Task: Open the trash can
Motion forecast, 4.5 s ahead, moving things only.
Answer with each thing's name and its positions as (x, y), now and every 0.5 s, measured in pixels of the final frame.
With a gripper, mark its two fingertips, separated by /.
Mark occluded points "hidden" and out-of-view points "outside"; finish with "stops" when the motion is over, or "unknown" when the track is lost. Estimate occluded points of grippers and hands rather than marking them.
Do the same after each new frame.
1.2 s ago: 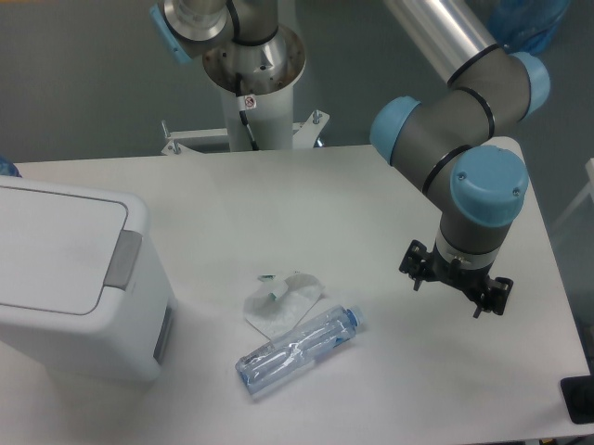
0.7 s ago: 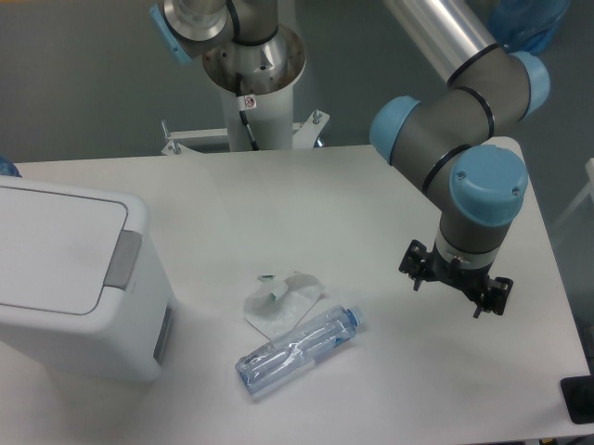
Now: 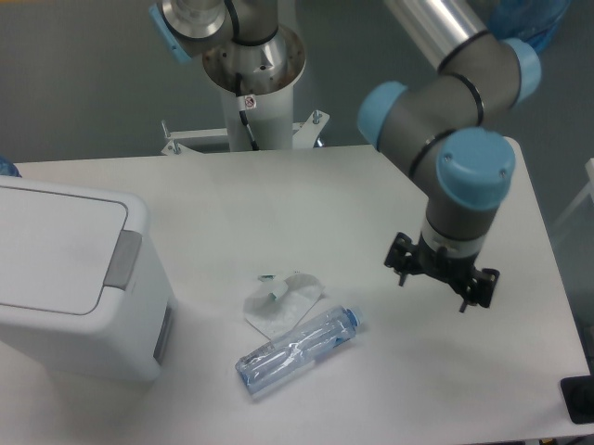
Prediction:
gripper: (463, 308)/(408, 283) (402, 287)/(338, 278) (267, 265)/(200, 252) (201, 261)/(130, 243) (192, 282)/(122, 262) (196, 284)/(127, 265) (196, 286)/(128, 267) (198, 285)/(128, 267) (357, 301)/(288, 291) (483, 303)/(424, 282)

